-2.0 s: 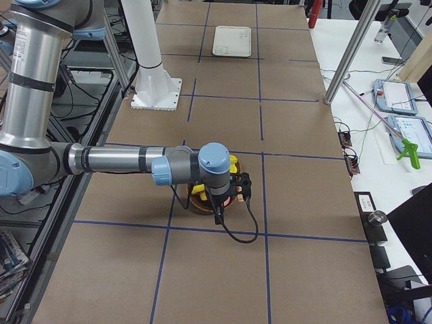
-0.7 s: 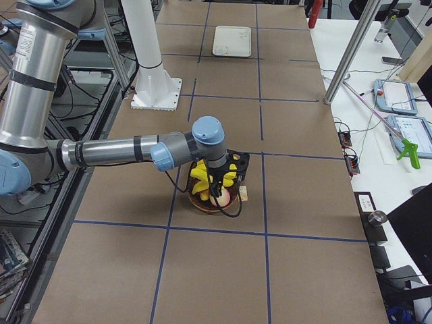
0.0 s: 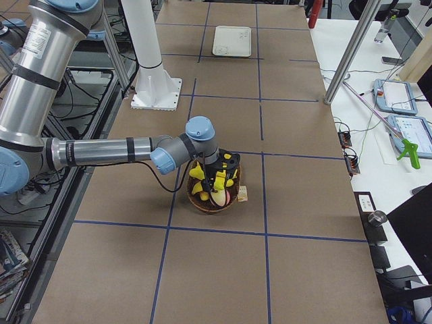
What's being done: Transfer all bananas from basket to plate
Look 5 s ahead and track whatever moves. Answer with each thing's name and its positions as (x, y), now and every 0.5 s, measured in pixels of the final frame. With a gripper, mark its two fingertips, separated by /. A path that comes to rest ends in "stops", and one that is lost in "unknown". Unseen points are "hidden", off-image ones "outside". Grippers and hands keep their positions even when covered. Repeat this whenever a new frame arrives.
yellow banana: (209, 175) (209, 175) (208, 175) (208, 173) (206, 163) (205, 153) (212, 138) (221, 120) (223, 99) (225, 83) (226, 75)
robot's left gripper: outside/(227, 1) outside/(227, 1) outside/(227, 1) outside/(227, 1) outside/(227, 1) outside/(231, 0) outside (247, 6)/(241, 11) (248, 20)/(243, 23) (243, 35)/(237, 35) (231, 51)/(223, 48)
robot's right gripper: (220, 172)/(213, 190) (218, 173)/(210, 188) (213, 178)/(207, 191) (213, 179)/(210, 186) (209, 167)/(206, 174) (206, 152)/(204, 161) (218, 139)/(217, 147) (227, 117)/(226, 124) (228, 94)/(227, 101) (229, 81)/(227, 88) (231, 73)/(230, 80)

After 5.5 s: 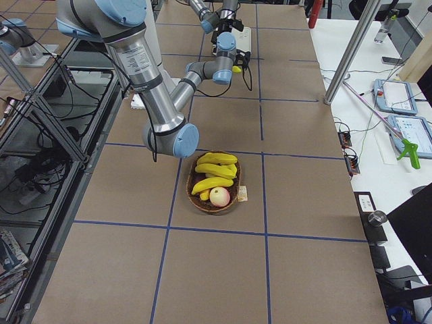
yellow banana: (227, 68) (226, 67) (225, 66) (225, 66) (225, 66) (225, 68) (230, 64) (237, 57) (244, 48) (243, 35) (242, 22)
robot's left gripper: (224, 59)/(214, 55) (218, 64)/(208, 60) (214, 67)/(205, 63) (211, 68)/(207, 66) (211, 68)/(207, 66) (211, 68)/(207, 66) (216, 67)/(212, 66) (227, 63)/(224, 63) (236, 51)/(235, 52) (240, 31)/(240, 33) (237, 21)/(237, 24)
robot's right gripper: (232, 67)/(230, 74) (230, 64)/(228, 71) (228, 63)/(227, 70) (228, 63)/(226, 69) (229, 62)/(226, 71) (230, 57)/(226, 73) (232, 58)/(227, 74) (236, 68)/(231, 83) (235, 76)/(230, 89) (232, 81)/(228, 95) (231, 82)/(227, 95)

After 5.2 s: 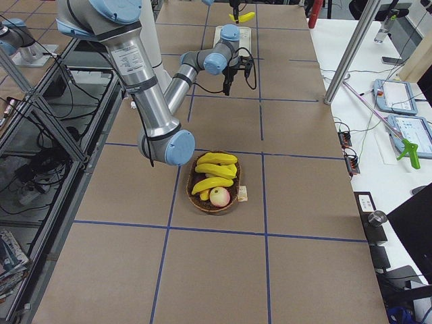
yellow banana: (242, 18) (240, 22) (239, 27) (237, 31) stops
robot's left gripper: (237, 22)/(237, 25) (236, 26)/(236, 29) (233, 31)/(232, 33) stops
robot's right gripper: (231, 82)/(227, 95) (231, 82)/(227, 95) (231, 83)/(227, 96) (230, 83)/(227, 96) (225, 89)/(223, 103) (215, 112)/(214, 126) (212, 133)/(215, 147) (215, 144)/(221, 158) (217, 150)/(222, 162) (217, 153)/(222, 164) (218, 156)/(221, 163)

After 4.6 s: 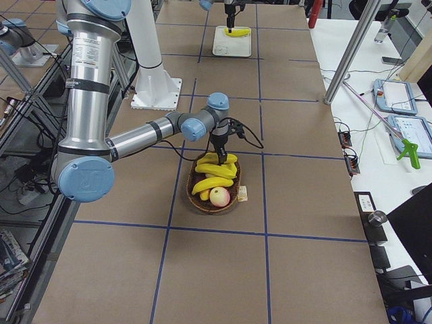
yellow banana: (217, 159) (218, 152) (219, 145) (221, 138) (221, 122) (222, 106) (223, 90) (221, 84) (219, 77) stops
robot's left gripper: (232, 29)/(230, 34) (232, 29)/(230, 34) (232, 30)/(230, 34) (235, 32)/(233, 36) (236, 37)/(235, 40) (231, 54)/(227, 54) (220, 65)/(214, 63) (212, 71)/(204, 69) (211, 73)/(203, 71) (210, 75)/(202, 73) (208, 76)/(203, 75)
robot's right gripper: (217, 154)/(221, 164) (219, 155)/(221, 162) (219, 143)/(222, 149) (227, 124)/(228, 131) (228, 113)/(228, 120) (227, 97)/(227, 104) (227, 84)/(226, 91) (225, 75)/(224, 82) (223, 72)/(222, 79) stops

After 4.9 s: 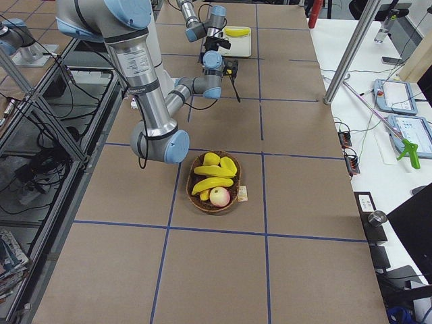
yellow banana: (219, 74) (218, 79) (217, 82) (218, 81) (225, 71) (233, 60) (235, 46) (237, 32) (239, 26) (239, 31) (239, 33)
robot's left gripper: (208, 76)/(203, 75) (208, 76)/(203, 75) (207, 76)/(203, 75) (208, 75)/(204, 74) (213, 72)/(210, 71) (226, 62)/(224, 62) (235, 48)/(234, 49) (234, 31)/(234, 33) (236, 28)/(236, 30) (237, 32)/(237, 34) (235, 34)/(234, 37)
robot's right gripper: (223, 69)/(222, 76) (223, 69)/(222, 76) (225, 64)/(222, 80) (227, 64)/(225, 80) (231, 69)/(227, 85) (232, 75)/(227, 90) (228, 80)/(224, 94) (225, 81)/(221, 95) stops

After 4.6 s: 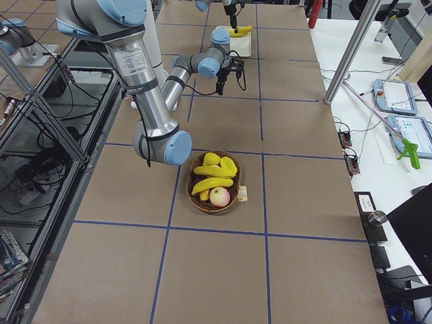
robot's left gripper: (236, 32)/(236, 34) (234, 35)/(233, 37) (231, 38)/(229, 40) (229, 36)/(225, 40) (232, 34)/(229, 38) (233, 40)/(231, 45) (232, 45)/(230, 50) stops
robot's right gripper: (225, 82)/(221, 95) (224, 81)/(221, 94) (224, 81)/(220, 94) (224, 80)/(220, 94) (220, 90)/(218, 104) (208, 111)/(209, 125) (201, 129)/(202, 145) (206, 147)/(206, 164) (205, 158)/(204, 175) (204, 164)/(203, 180) (204, 165)/(203, 178)

